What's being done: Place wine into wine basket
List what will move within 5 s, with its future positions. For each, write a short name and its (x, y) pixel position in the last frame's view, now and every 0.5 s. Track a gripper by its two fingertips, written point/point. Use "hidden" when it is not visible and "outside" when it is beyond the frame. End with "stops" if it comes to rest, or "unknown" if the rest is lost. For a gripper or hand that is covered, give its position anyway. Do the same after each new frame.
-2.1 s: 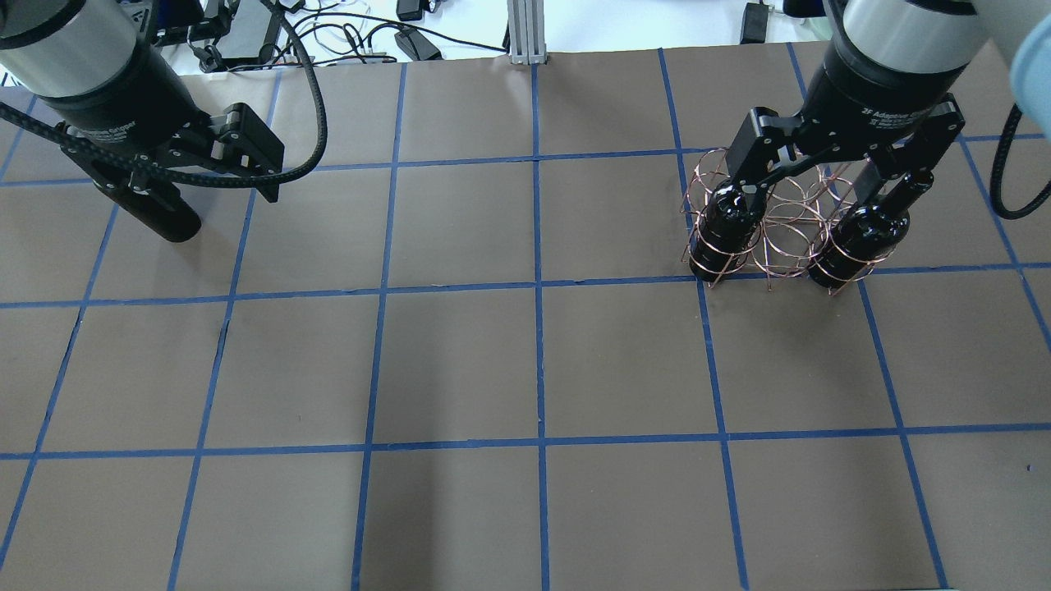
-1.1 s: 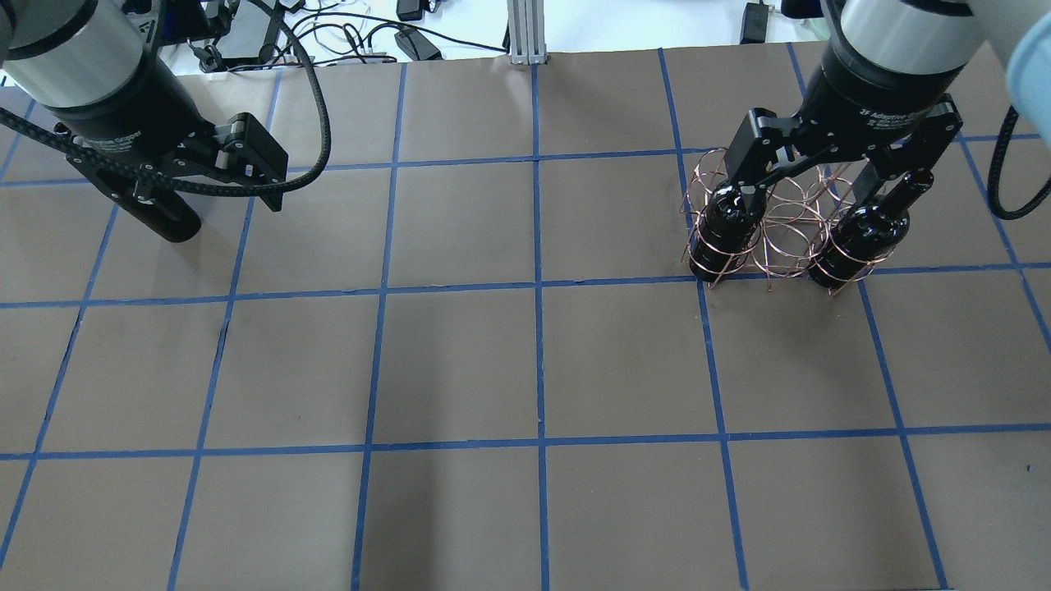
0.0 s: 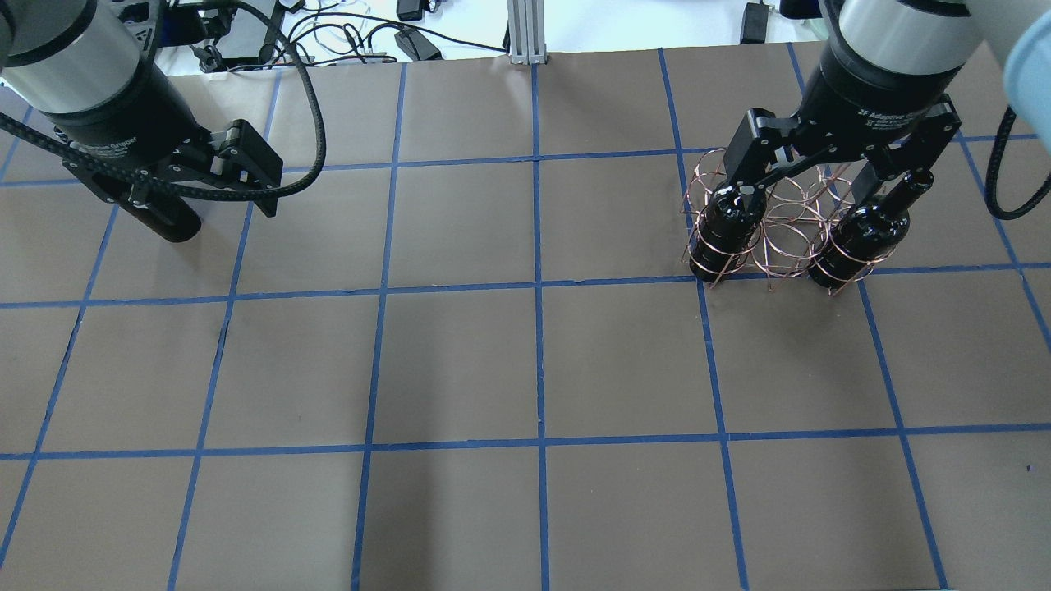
dark wine bottle: (141, 190) (141, 190) (141, 190) (141, 190) (141, 190) (141, 190) (141, 190) (141, 190) (159, 186) (211, 190) (288, 226)
robot's left gripper: (168, 211)/(258, 204) (75, 184)/(160, 182) (3, 154)/(80, 158) outside/(64, 144) (16, 136)/(80, 139) (49, 145)/(105, 146) (66, 153)/(112, 153) (81, 154)/(104, 154) (84, 153)/(104, 153) (150, 140)/(172, 140) (246, 166)/(269, 165)

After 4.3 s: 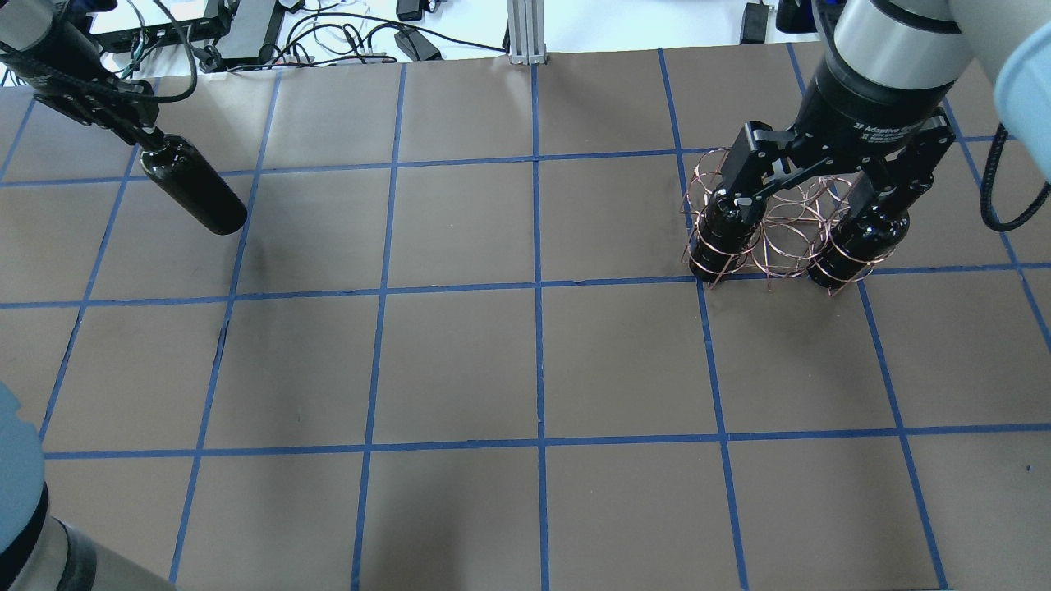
dark wine bottle: (187, 179) (264, 215) (342, 251) (419, 287) (428, 302) (430, 315) stops
robot's left gripper: (123, 139)/(145, 140) (216, 157)/(239, 157) (314, 196)/(339, 196) (390, 251)/(415, 252) (401, 279)/(426, 281) (407, 284)/(431, 285) (378, 263)/(440, 267) (292, 196)/(376, 193) (159, 165)/(243, 159) (80, 169)/(163, 164) (32, 179)/(118, 172)
robot's right gripper: (750, 215)/(851, 209) (750, 215)/(851, 209) (750, 215)/(851, 209) (750, 216)/(851, 209) (750, 216)/(851, 210) (750, 216)/(850, 210) (743, 218)/(842, 213) (742, 213)/(843, 210) (742, 195)/(843, 192) (716, 194)/(814, 193) (573, 209)/(664, 212)

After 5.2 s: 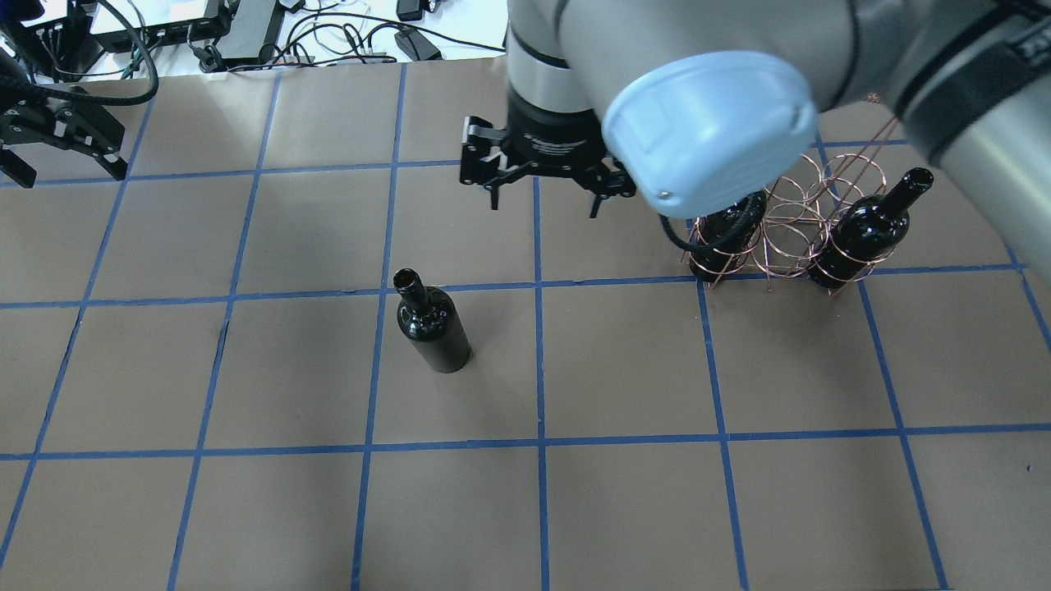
dark wine bottle: (432, 323) (432, 323) (432, 323) (432, 323) (432, 323) (432, 323) (432, 323) (432, 323) (432, 323) (454, 310) (539, 268)
robot's left gripper: (33, 180)/(118, 172) (34, 181)/(119, 174) (34, 182)/(119, 175) (37, 183)/(121, 176) (43, 187)/(126, 180) (47, 191)/(130, 183) (51, 193)/(134, 186) stops
robot's right gripper: (506, 204)/(595, 212) (383, 244)/(465, 262) (369, 281)/(444, 297) (386, 296)/(457, 307) (389, 294)/(450, 305) (389, 285)/(448, 295) (391, 286)/(449, 296) (395, 288)/(448, 296) (408, 294)/(434, 298) (419, 278)/(445, 282) (526, 225)/(556, 227)

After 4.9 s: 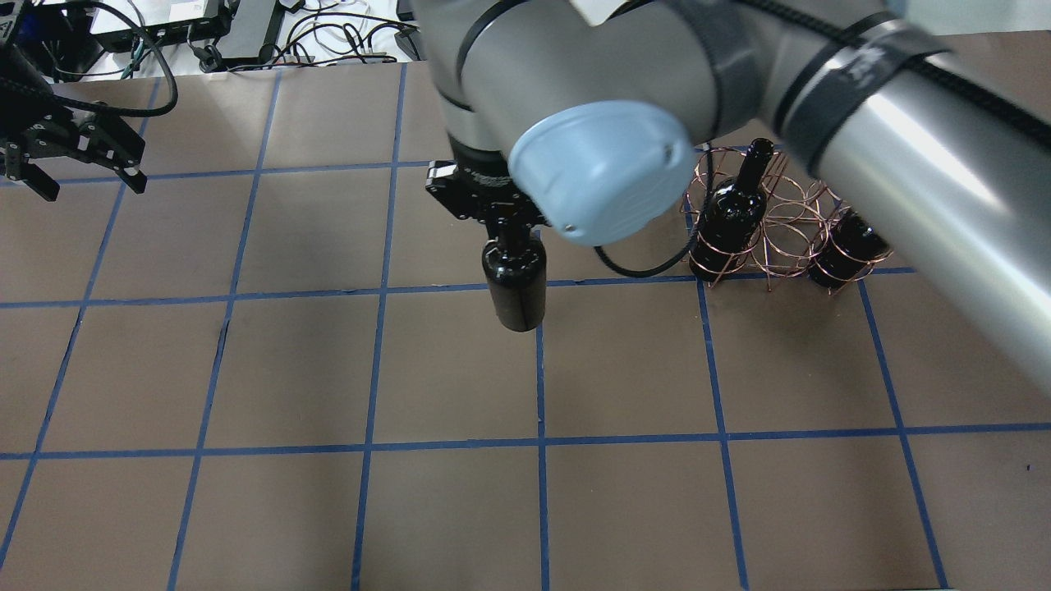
dark wine bottle: (514, 274) (651, 241) (789, 208) (853, 177) (841, 161) (839, 169) (835, 173) (829, 182) (822, 194) (815, 206) (809, 216)
robot's left gripper: (57, 194)/(138, 186) (56, 196)/(138, 189) (108, 184)/(191, 179) (144, 193)/(229, 189) (164, 222)/(249, 219) stops
robot's right gripper: (496, 234)/(524, 237) (732, 182)/(768, 180) (884, 138)/(921, 133) (887, 96)/(922, 93) (872, 97)/(905, 95) (870, 107)/(901, 106) (862, 117)/(892, 116) (859, 123)/(889, 122) (854, 130)/(884, 129) (845, 149)/(873, 148) (834, 163)/(861, 162)

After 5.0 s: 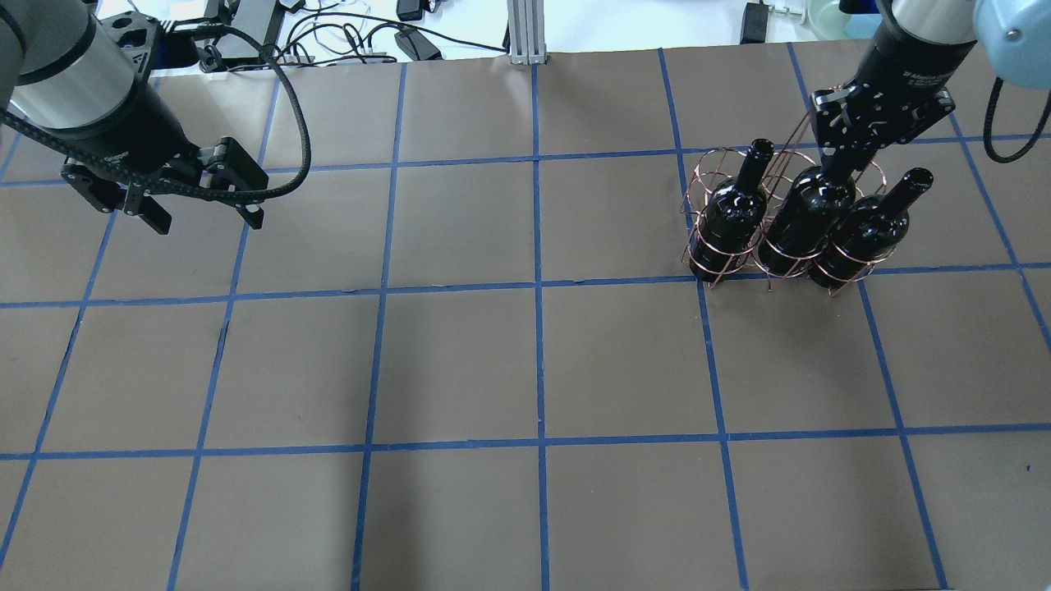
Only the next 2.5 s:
robot's left gripper: (171, 227)/(256, 222) (185, 228)/(269, 222) (197, 228)/(280, 224) stops
robot's right gripper: (833, 164)/(860, 163) (826, 176)/(852, 175) (825, 181)/(852, 180) (812, 153)/(884, 152) (776, 134)/(866, 139) (684, 162)/(774, 165)

